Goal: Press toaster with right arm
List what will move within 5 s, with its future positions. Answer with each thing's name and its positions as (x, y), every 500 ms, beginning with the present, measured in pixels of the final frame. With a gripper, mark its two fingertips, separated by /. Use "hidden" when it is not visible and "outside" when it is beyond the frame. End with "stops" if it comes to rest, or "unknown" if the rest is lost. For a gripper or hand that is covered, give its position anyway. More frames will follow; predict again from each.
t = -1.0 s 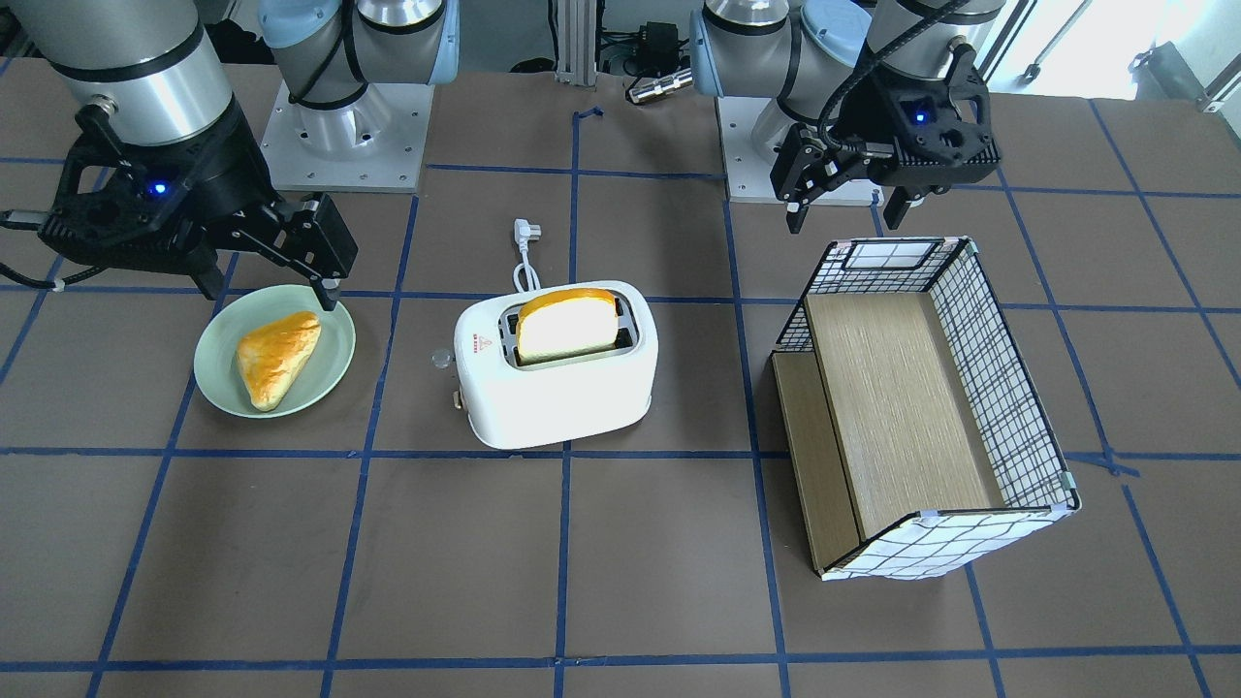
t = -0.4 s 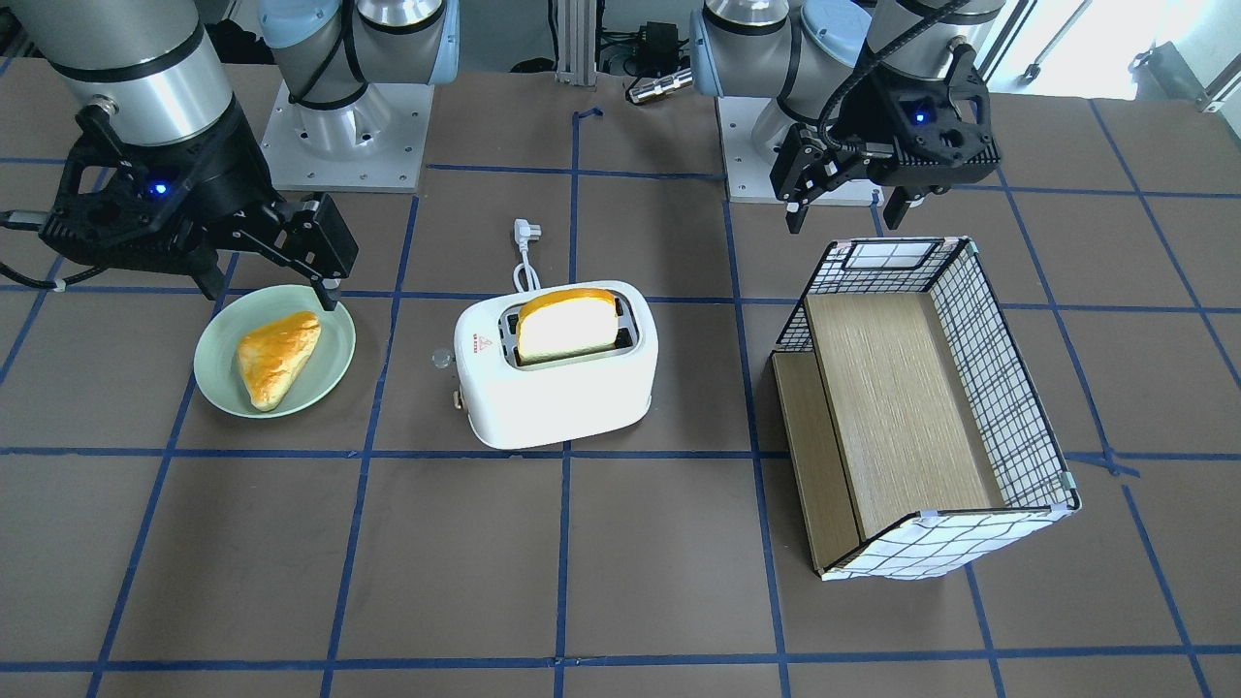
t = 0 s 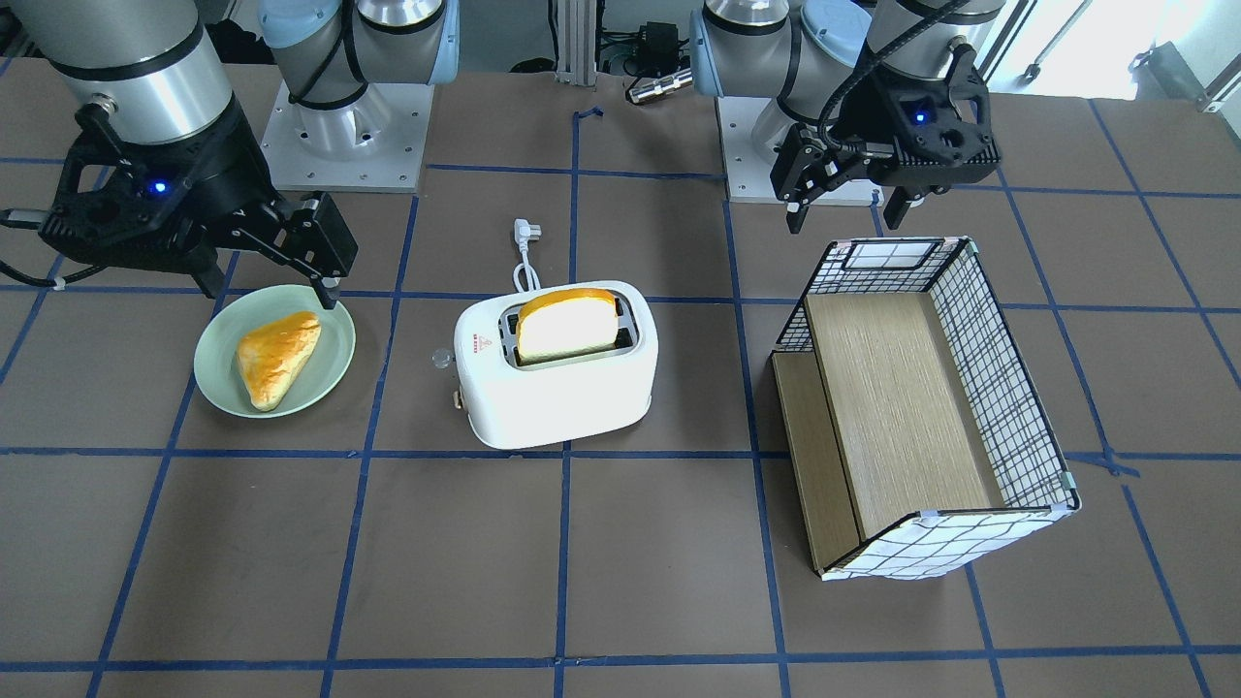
left gripper: (328, 306)/(213, 297) (325, 307)/(218, 297) (323, 308)/(222, 297) (343, 310)/(285, 307) (372, 313)/(364, 321) (397, 329)/(390, 336) (422, 344)/(417, 352) (447, 360)/(443, 368) (450, 367)/(446, 375) (452, 374)/(448, 382) (453, 378)/(449, 385)

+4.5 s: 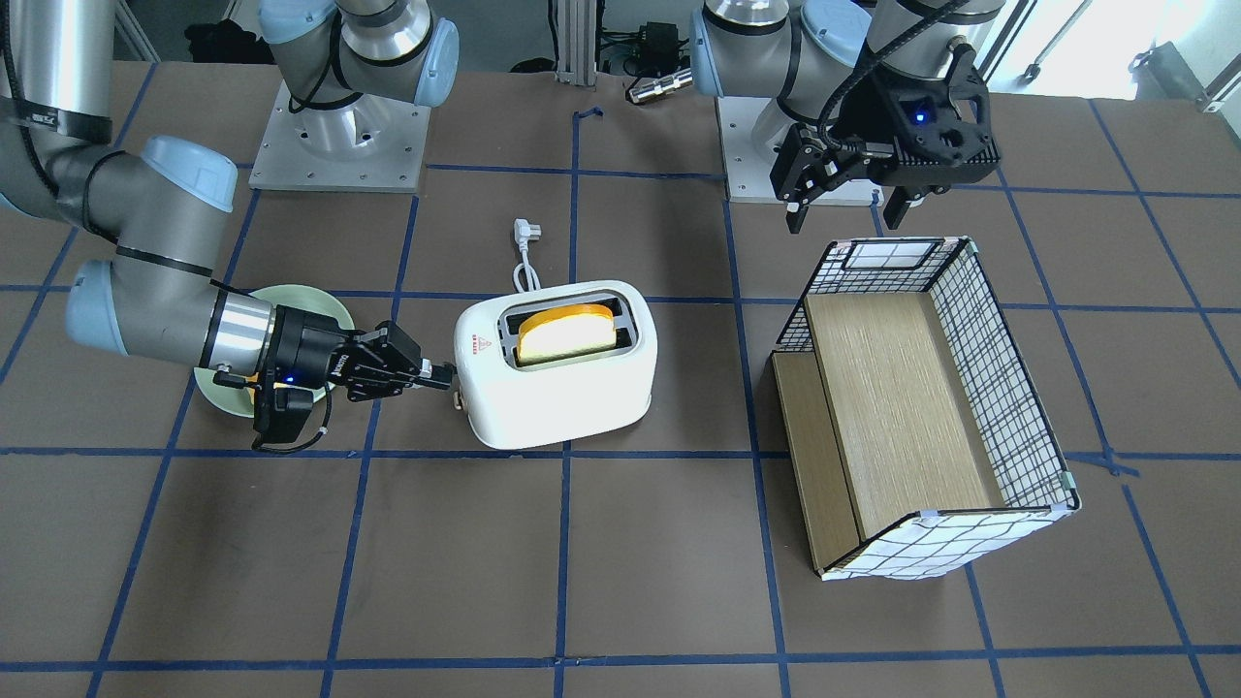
left gripper: (452, 374)/(448, 382) (453, 378)/(449, 385) (453, 381)/(449, 389) (446, 384)/(442, 391) (405, 382)/(400, 389) (368, 377)/(359, 384) (346, 363)/(321, 364) (324, 350)/(283, 344) (307, 336)/(247, 324) (333, 324)/(221, 310) (347, 307)/(229, 302)

